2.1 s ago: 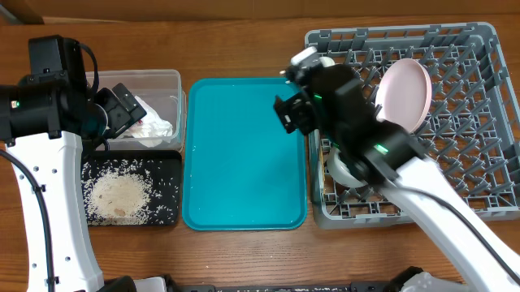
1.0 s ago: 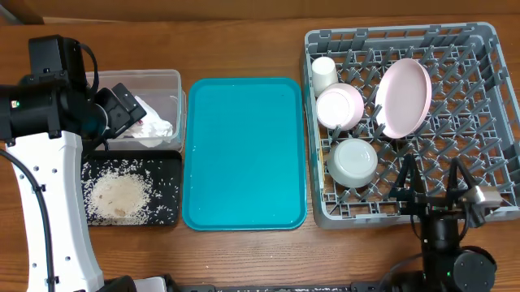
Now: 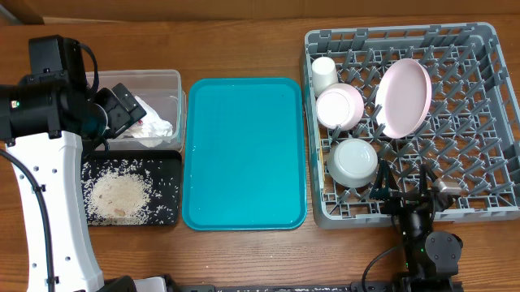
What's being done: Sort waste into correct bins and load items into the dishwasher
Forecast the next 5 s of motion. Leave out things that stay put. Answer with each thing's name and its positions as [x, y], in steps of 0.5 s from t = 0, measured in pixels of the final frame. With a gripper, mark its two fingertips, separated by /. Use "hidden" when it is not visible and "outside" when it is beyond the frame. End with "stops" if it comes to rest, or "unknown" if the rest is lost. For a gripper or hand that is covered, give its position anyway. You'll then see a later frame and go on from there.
robot's left gripper: [97, 146]/[136, 113] [97, 146]/[136, 113] [97, 146]/[136, 113] [119, 142]/[163, 115] [135, 146]/[184, 125] [135, 112]/[179, 94] [129, 115]/[167, 104] [140, 143]/[174, 137] [145, 161]/[177, 155] [143, 170]/[179, 164] [142, 173]/[184, 170]

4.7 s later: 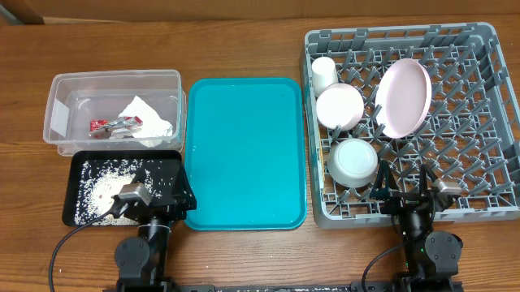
robot's right gripper: [384, 161]/[423, 165] [384, 161]/[422, 165] [384, 161]/[423, 165] [384, 161]/[422, 165] [384, 161]/[422, 165] [384, 161]/[422, 165] [384, 161]/[423, 165] [367, 170]/[411, 159] stops

